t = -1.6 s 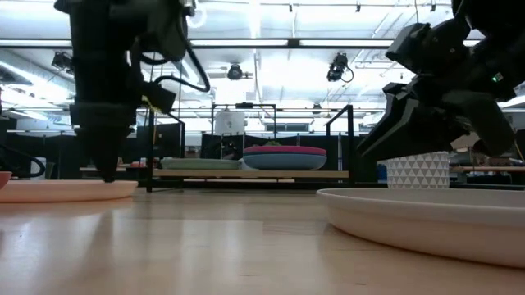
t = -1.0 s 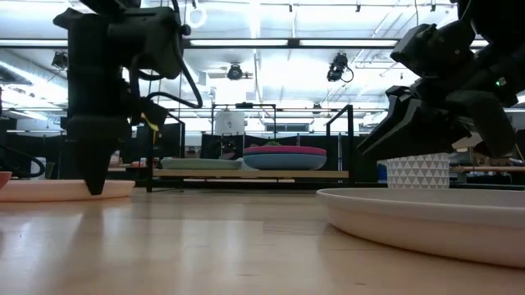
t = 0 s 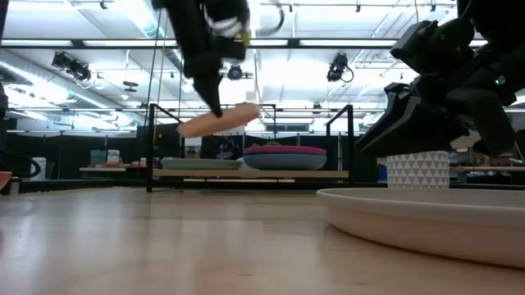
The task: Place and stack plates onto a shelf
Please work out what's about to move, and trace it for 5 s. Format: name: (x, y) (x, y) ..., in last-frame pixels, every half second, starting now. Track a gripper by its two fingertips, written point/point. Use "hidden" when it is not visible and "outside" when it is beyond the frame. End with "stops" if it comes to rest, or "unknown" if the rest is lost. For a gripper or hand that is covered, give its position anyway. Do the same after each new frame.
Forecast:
peach plate: (218, 120) (214, 131) (209, 141) (204, 148) (199, 151) (199, 158) stops
robot's left gripper: (220, 116)/(220, 116) (202, 137)/(202, 137) (204, 138)/(204, 138) (195, 144)/(195, 144) (192, 145)/(190, 145) (197, 141)/(194, 141) (190, 150)/(190, 152) (189, 159)/(189, 161) (208, 134)/(207, 130) (173, 124)/(172, 120) (132, 113)/(136, 110)
robot's right gripper: (362, 153)/(357, 148) (352, 156)/(348, 149) (332, 155)/(328, 148) (328, 155)/(325, 149) (328, 155)/(324, 149) (328, 155)/(324, 149) (325, 150)/(321, 144) (325, 150)/(321, 144) (327, 154)/(323, 148) (330, 155)/(323, 148) (338, 154)/(335, 147)

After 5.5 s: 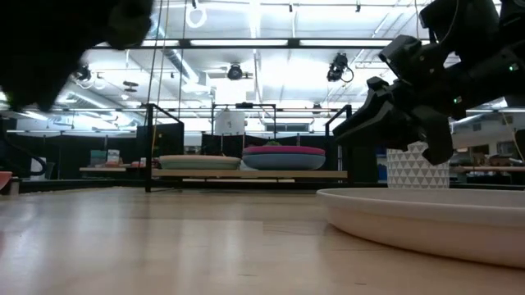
red plate: (3, 180) (3, 180) (24, 159) (59, 123) (182, 107) (223, 113) (241, 120) (260, 126) (277, 133) (281, 141) (284, 147)
robot's left gripper: (18, 115)/(43, 114) outside outside (1, 117)/(2, 117) (215, 87)/(215, 87) (223, 106)/(223, 106) (215, 113)/(215, 113) (251, 108)/(251, 108) (258, 132)/(258, 132) (262, 134)/(261, 135) (265, 119)/(261, 121)
robot's right gripper: (336, 141)/(333, 134) (331, 131)/(327, 123) (327, 127)/(322, 121) (327, 127)/(322, 121) (331, 130)/(324, 125) (353, 122)/(347, 118) (357, 114)/(352, 111) (352, 111)/(349, 108) (353, 114)/(349, 111) (354, 118)/(350, 115) (354, 120)/(350, 116)

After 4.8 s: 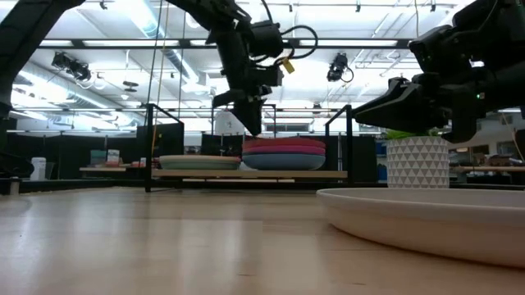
robot's left gripper: (259, 133)/(256, 134) (272, 120)/(272, 121) (279, 106)/(279, 107) (263, 141)/(259, 142) (239, 130)/(233, 131) (217, 145)/(210, 148) (223, 133)/(215, 134) (250, 121)/(238, 126) (276, 146)/(257, 158) (279, 135)/(248, 157) (326, 160)/(299, 177)
robot's right gripper: (354, 118)/(350, 115) (354, 118)/(350, 115) (355, 123)/(351, 119) (350, 130)/(348, 126) (335, 158)/(330, 153) (353, 170)/(348, 169) (411, 177)/(400, 179) (450, 178)/(434, 180) (458, 174)/(442, 175) (404, 128)/(396, 130) (414, 133)/(405, 135)

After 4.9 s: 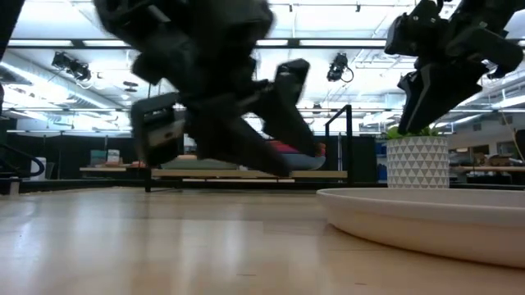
beige plate: (451, 223) (451, 223) (397, 185) (342, 146) (286, 115) (235, 117) (209, 138) (200, 147) (199, 151) (199, 153) (199, 156)
robot's left gripper: (316, 148)/(289, 166) (321, 179)/(291, 199) (330, 191)/(302, 209) (290, 204)/(290, 204) (224, 89)/(224, 89) (221, 102)/(221, 102) (221, 117)/(221, 117) (215, 139)/(215, 139) (213, 130)/(214, 128) (205, 141)/(204, 142) (196, 149)/(197, 152)
robot's right gripper: (411, 132)/(402, 134) (409, 126)/(400, 129) (402, 121)/(394, 125) (402, 120)/(393, 124) (402, 119)/(395, 120) (408, 114)/(399, 116) (406, 113)/(399, 115) (406, 112)/(398, 114) (426, 124)/(415, 130) (515, 157)/(490, 163) outside/(508, 162)

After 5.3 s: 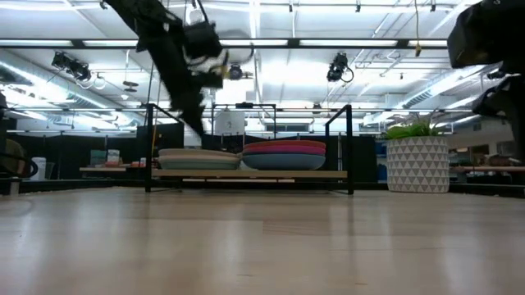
orange plate: hidden hidden hidden hidden (491, 202) (461, 162) (432, 124) (416, 107) (400, 90) (381, 87) (351, 90)
robot's left gripper: (203, 143)/(204, 144) (260, 100)/(256, 99) (247, 109)/(240, 108) (220, 124)/(208, 123) (226, 99)/(207, 99) (249, 121)/(227, 132) (304, 112)/(289, 133) (328, 102)/(315, 127) (336, 90)/(330, 103) (330, 95)/(326, 103) (309, 93)/(306, 99)
robot's right gripper: outside outside outside outside outside (428, 173)/(428, 173) (402, 159)/(402, 159) (389, 152)/(389, 152) (375, 149)/(375, 150) (353, 115)/(351, 122) (359, 80)/(356, 89)

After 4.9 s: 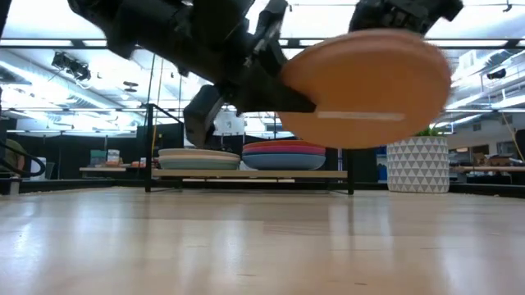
orange plate: (364, 88) (298, 96) (240, 112) (214, 131) (204, 144) (199, 149) stops
robot's left gripper: (320, 96)/(317, 103) (270, 71)/(269, 76) (236, 107)/(235, 111) (207, 126)/(206, 129) (209, 133)/(208, 141) (210, 98)/(210, 98) (188, 60)/(184, 52) (164, 74)/(159, 67) (153, 62)/(147, 58) stops
robot's right gripper: (355, 83)/(352, 92) (366, 97)/(362, 103) (369, 101)/(365, 106) (374, 100)/(369, 106) (378, 92)/(372, 100) (390, 71)/(382, 79) (394, 65)/(389, 73) (401, 53)/(394, 64) (409, 64)/(402, 74) stops

